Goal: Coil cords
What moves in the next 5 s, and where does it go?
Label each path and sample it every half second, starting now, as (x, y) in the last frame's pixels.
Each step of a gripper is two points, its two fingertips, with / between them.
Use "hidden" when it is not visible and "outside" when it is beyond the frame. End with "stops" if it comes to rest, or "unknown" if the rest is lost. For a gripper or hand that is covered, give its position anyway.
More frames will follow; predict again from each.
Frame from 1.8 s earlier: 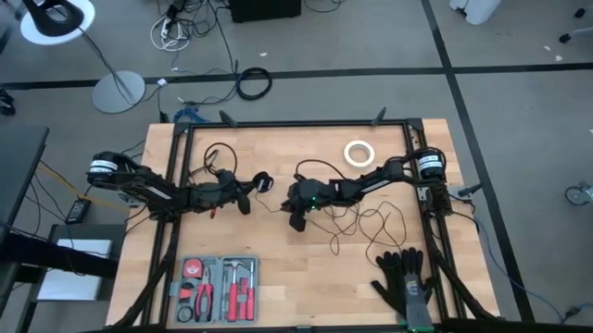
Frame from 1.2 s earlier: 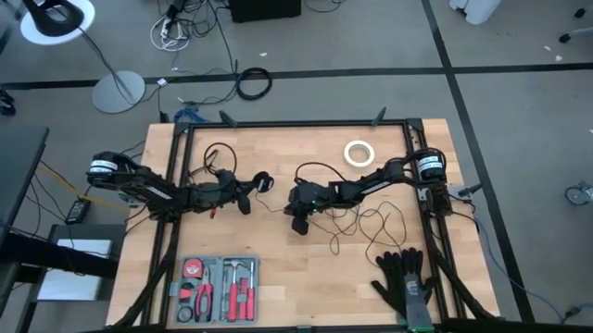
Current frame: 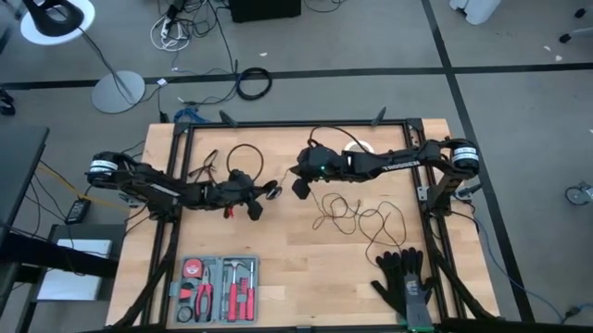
black cord spool: (273, 191) (282, 182) (287, 177) (287, 177) (286, 177) (273, 179) (268, 180) stops
robot's left gripper: (266, 189)/(266, 189) (279, 179)/(279, 179) (282, 175)/(282, 175) (284, 174)/(284, 174) (280, 176)/(280, 176) (267, 181)/(267, 181) (261, 180)/(261, 180) stops
robot's right gripper: (290, 170)/(290, 169) (282, 177)/(282, 177) (280, 184)/(280, 184) (290, 192)/(290, 192) (302, 201)/(303, 199) (312, 208)/(313, 206) (294, 203)/(296, 199) (286, 213)/(289, 206) (285, 209)/(286, 209) (280, 204)/(282, 201) (282, 207)/(284, 202)

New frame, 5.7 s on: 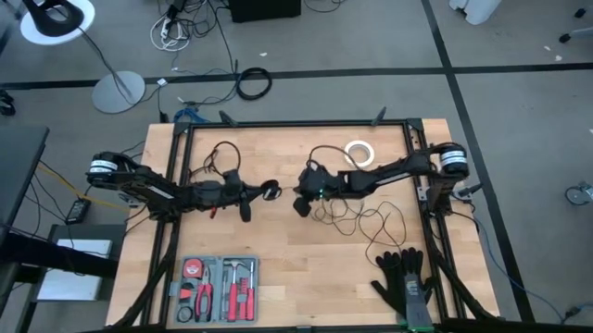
black cord spool: (271, 191) (281, 187) (292, 180) (287, 176) (268, 176) (262, 175) (261, 175) (267, 178) (274, 181) stops
robot's left gripper: (265, 190)/(265, 190) (274, 185)/(274, 185) (286, 180)/(286, 180) (281, 176)/(281, 176) (261, 177)/(261, 177) (256, 176)/(256, 176) (256, 177)/(256, 177) (259, 179)/(259, 179) (261, 189)/(261, 189) (274, 185)/(274, 185) (274, 179)/(274, 179)
robot's right gripper: (293, 189)/(293, 189) (285, 183)/(285, 183) (285, 186)/(286, 185) (293, 198)/(295, 196) (312, 200)/(313, 197) (283, 200)/(286, 194) (278, 204)/(280, 199) (285, 200)/(285, 200) (288, 186)/(288, 186) (273, 185)/(273, 185) (272, 191)/(273, 188)

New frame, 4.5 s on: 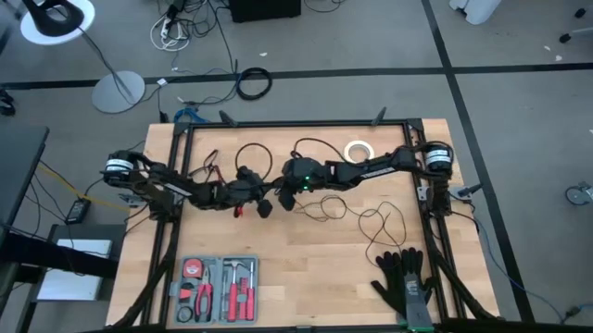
black cord spool: (281, 185) (278, 183) (275, 180) (273, 179) (273, 180) (263, 174) stops
robot's left gripper: (274, 185)/(274, 185) (274, 179)/(274, 179) (270, 176)/(270, 176) (266, 180)/(266, 180) (266, 181)/(266, 181) (256, 174)/(256, 174) stops
robot's right gripper: (273, 185)/(273, 185) (272, 191)/(273, 188) (294, 202)/(295, 199) (292, 197)/(294, 194) (295, 192)/(297, 190) (309, 208)/(311, 205) (330, 205)/(332, 203) (300, 212)/(301, 210) (353, 240)/(353, 240) (369, 223)/(369, 223) (295, 191)/(296, 190)

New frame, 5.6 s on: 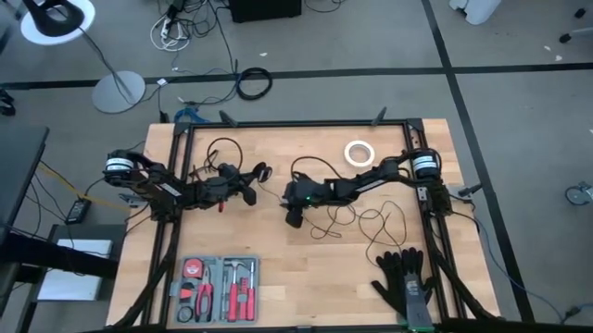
black cord spool: (263, 172) (266, 173) (272, 186) (277, 190) (287, 177) (291, 172) (280, 167) (273, 153) (287, 152) (291, 149) (292, 154)
robot's left gripper: (257, 174)/(257, 174) (259, 174)/(259, 174) (268, 184)/(268, 184) (271, 189)/(271, 189) (283, 172)/(283, 172) (287, 171)/(287, 171) (275, 170)/(275, 170) (265, 154)/(265, 154) (281, 153)/(281, 153) (283, 146)/(284, 146) (286, 156)/(286, 156)
robot's right gripper: (279, 205)/(282, 198) (287, 204)/(288, 203) (295, 199)/(295, 199) (286, 185)/(286, 185) (278, 187)/(278, 187) (293, 194)/(293, 194) (299, 199)/(300, 199) (280, 202)/(280, 202) (278, 202)/(278, 202) (286, 208)/(286, 208) (305, 201)/(305, 201)

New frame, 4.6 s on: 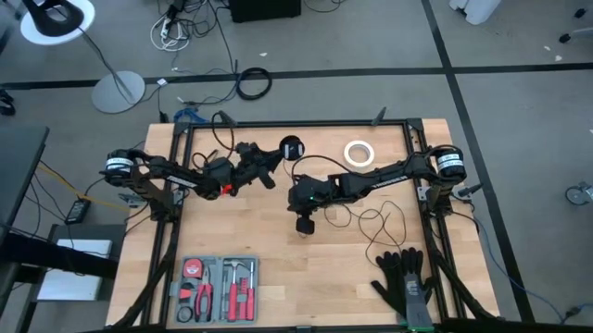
black cord spool: (292, 148) (292, 155) (294, 155) (295, 157) (289, 163) (277, 172) (268, 180) stops
robot's left gripper: (286, 149)/(286, 149) (286, 156)/(286, 156) (287, 155)/(287, 155) (287, 157)/(287, 157) (287, 161)/(287, 161) (270, 176)/(270, 176) (262, 179)/(262, 179) stops
robot's right gripper: (288, 209)/(288, 209) (301, 201)/(301, 201) (288, 188)/(288, 188) (302, 208)/(302, 208) (331, 209)/(331, 209) (334, 200)/(334, 200) (324, 187)/(324, 187) (338, 173)/(338, 173) (343, 176)/(343, 176) (338, 186)/(341, 182) (302, 191)/(304, 185)

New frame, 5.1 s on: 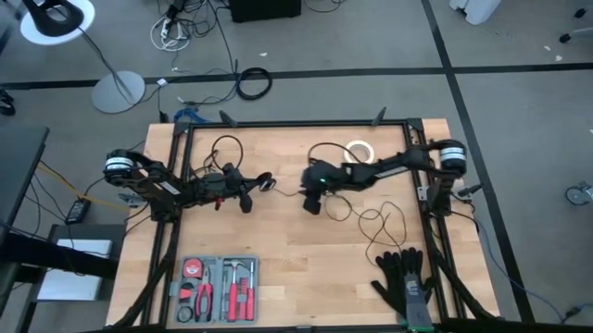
black cord spool: (267, 182) (269, 184) (272, 187) (287, 174) (289, 173) (277, 176) (271, 177) stops
robot's left gripper: (260, 182)/(260, 182) (260, 182)/(260, 182) (266, 185)/(266, 185) (277, 170)/(277, 170) (286, 173)/(286, 173) (267, 178)/(267, 178) stops
robot's right gripper: (298, 193)/(300, 188) (304, 193)/(304, 193) (296, 175)/(296, 174) (280, 184)/(280, 184) (298, 188)/(298, 187) (298, 192)/(299, 190) (290, 196)/(291, 193) (291, 201)/(292, 199) (290, 200)/(291, 196) (291, 195)/(292, 191) (293, 195)/(295, 192)

